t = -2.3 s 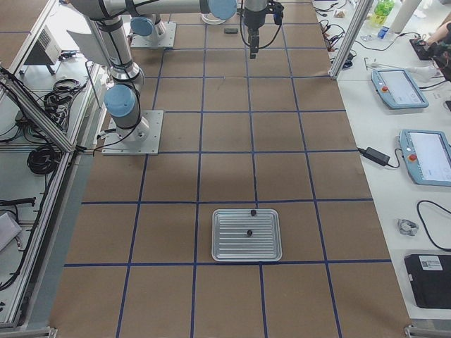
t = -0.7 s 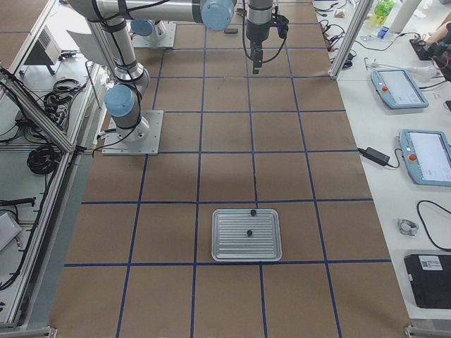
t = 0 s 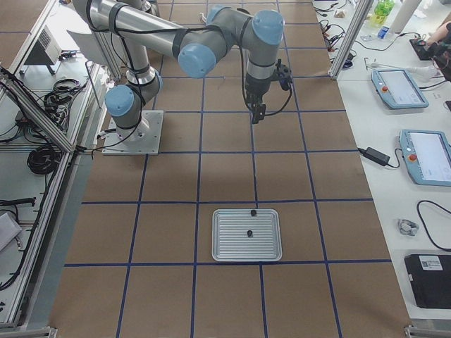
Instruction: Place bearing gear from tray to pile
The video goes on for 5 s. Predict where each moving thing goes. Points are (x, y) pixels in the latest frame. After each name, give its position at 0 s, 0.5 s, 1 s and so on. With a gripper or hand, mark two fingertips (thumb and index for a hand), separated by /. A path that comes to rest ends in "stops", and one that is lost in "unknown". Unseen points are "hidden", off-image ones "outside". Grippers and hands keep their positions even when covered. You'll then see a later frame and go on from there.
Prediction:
small black bearing gear: (249, 232) (249, 232) (249, 232) hidden hidden hidden hidden hidden hidden (265, 142) (258, 89)
robot's right gripper: (249, 103)/(255, 122) (249, 157)/(256, 179) (246, 205)/(254, 227) (250, 219)/(258, 240) (250, 221)/(257, 240) (249, 225)/(254, 239) (248, 230)/(250, 236) (248, 231)/(250, 236) (260, 200)/(261, 205) (272, 124)/(274, 128) (263, 74)/(263, 77)

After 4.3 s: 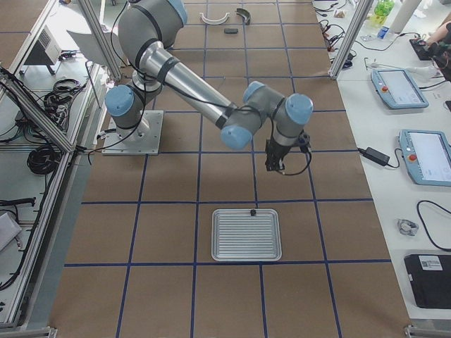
small black bearing gear: (268, 169) (262, 115) (254, 66) (246, 67) (237, 68) stops
robot's left gripper: outside outside outside outside outside (236, 2)/(238, 11) (241, 28)/(240, 38) (242, 50)/(242, 60) (239, 60)/(239, 71) (238, 63)/(238, 73) (237, 64)/(236, 72)
robot's right gripper: (268, 161)/(270, 166) (270, 93)/(270, 97) (255, 64)/(254, 66) (242, 61)/(241, 64) (245, 61)/(244, 71) (261, 81)/(263, 94) (267, 117)/(271, 134) (257, 160)/(262, 180) (255, 190)/(260, 210) (253, 199)/(258, 220) (253, 202)/(256, 218)

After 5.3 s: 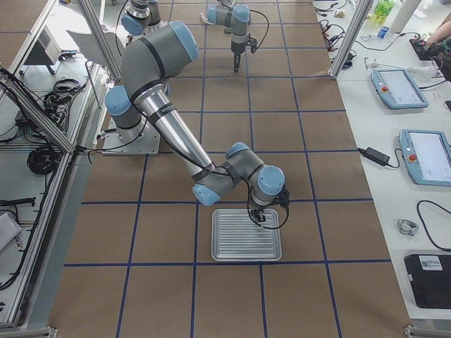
small black bearing gear: (236, 68) (239, 55) (241, 42) (239, 30) (233, 23) (230, 24) (228, 27) hidden hidden hidden hidden
small black bearing gear: hidden hidden hidden hidden hidden hidden (266, 156) (263, 111) (259, 78) (250, 75) (241, 73)
robot's left gripper: (235, 67)/(235, 72) (237, 66)/(237, 69) (242, 46)/(243, 48) (238, 26)/(238, 29) (232, 21)/(232, 23) (228, 22)/(228, 24) (227, 24)/(227, 26) (229, 19)/(229, 25) (239, 14)/(239, 22) (243, 23)/(244, 31) (242, 27)/(243, 36)
robot's right gripper: (253, 203)/(255, 217) (253, 205)/(255, 216) (253, 208)/(254, 214) (254, 210)/(255, 214) (253, 211)/(254, 214) (254, 206)/(255, 209) (267, 157)/(267, 160) (266, 98)/(266, 101) (260, 73)/(259, 75) (251, 67)/(250, 69) (241, 70)/(240, 72)

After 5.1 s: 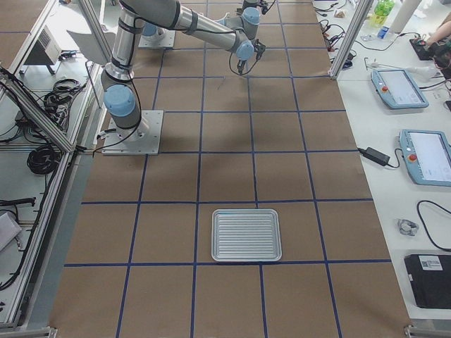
robot's left gripper: (242, 28)/(243, 36) (241, 29)/(242, 38) (242, 44)/(243, 53) (242, 61)/(243, 71) (241, 67)/(241, 77) (242, 71)/(242, 73) (247, 54)/(247, 56) (244, 31)/(244, 33) (239, 19)/(239, 21) (237, 19)/(237, 21) (236, 19)/(236, 23)
robot's right gripper: (240, 70)/(239, 72) (247, 67)/(243, 75) (260, 68)/(257, 82) (260, 46)/(261, 60) (247, 37)/(250, 50) (246, 50)/(249, 63) (252, 49)/(255, 62) (250, 50)/(252, 63) stops

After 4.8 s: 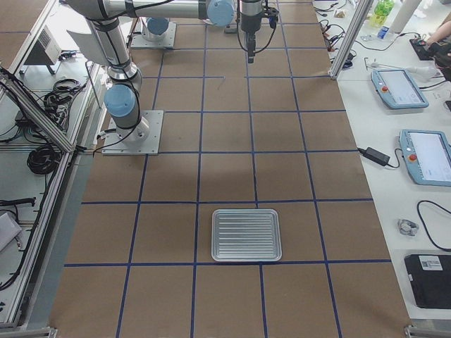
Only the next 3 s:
human hand: (426, 46)/(419, 44) (426, 46)/(419, 44) (428, 45)/(422, 43) (431, 41)/(426, 39) (438, 32)/(433, 30) outside outside
robot's left gripper: (236, 20)/(236, 22) (238, 15)/(237, 22) (246, 10)/(245, 19) outside/(242, 9) outside outside outside

